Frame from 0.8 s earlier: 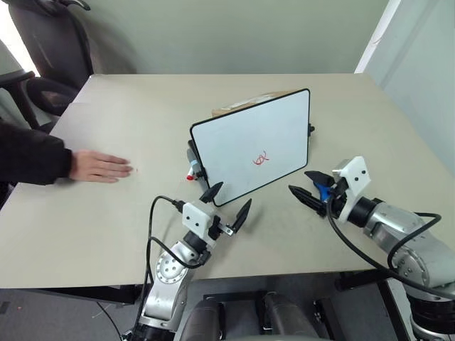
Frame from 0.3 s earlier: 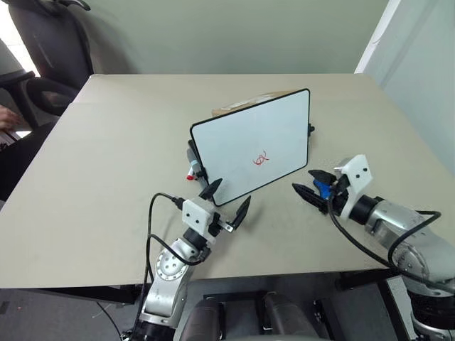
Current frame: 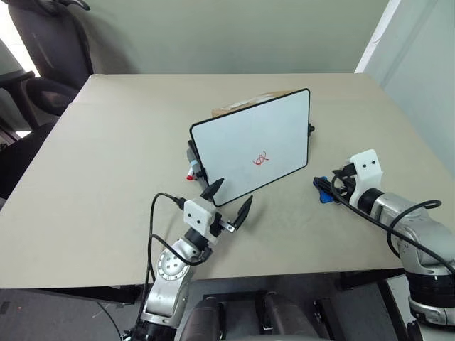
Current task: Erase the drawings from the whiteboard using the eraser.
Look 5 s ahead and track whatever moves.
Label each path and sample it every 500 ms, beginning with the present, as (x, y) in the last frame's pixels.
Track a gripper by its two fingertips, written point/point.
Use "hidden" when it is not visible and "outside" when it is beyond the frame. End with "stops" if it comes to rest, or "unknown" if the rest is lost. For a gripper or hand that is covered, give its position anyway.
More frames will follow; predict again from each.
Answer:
blue whiteboard eraser: (324, 190) (325, 189) (325, 188) (294, 168) (265, 155) (266, 153) (268, 151) (271, 166) (271, 163) (269, 168) (260, 169)
right gripper: (314, 183)/(318, 178) (315, 192)/(327, 186) (319, 193)/(330, 188) (290, 171)/(298, 167) (262, 158)/(271, 154) (264, 156)/(272, 153) (265, 155)/(273, 151) (269, 170)/(277, 166) (269, 167)/(277, 163) (267, 171)/(276, 167) (257, 172)/(266, 168)

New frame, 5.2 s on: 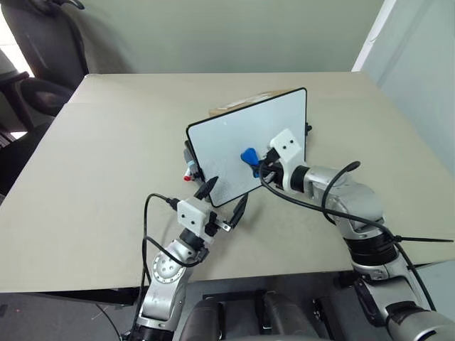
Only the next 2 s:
blue whiteboard eraser: (253, 163) (264, 175) (276, 177) (293, 178) (310, 180)
right gripper: (250, 167)/(259, 163) (262, 178)/(271, 174) (274, 180)/(282, 176) (290, 181)/(299, 177) (307, 183)/(316, 179)

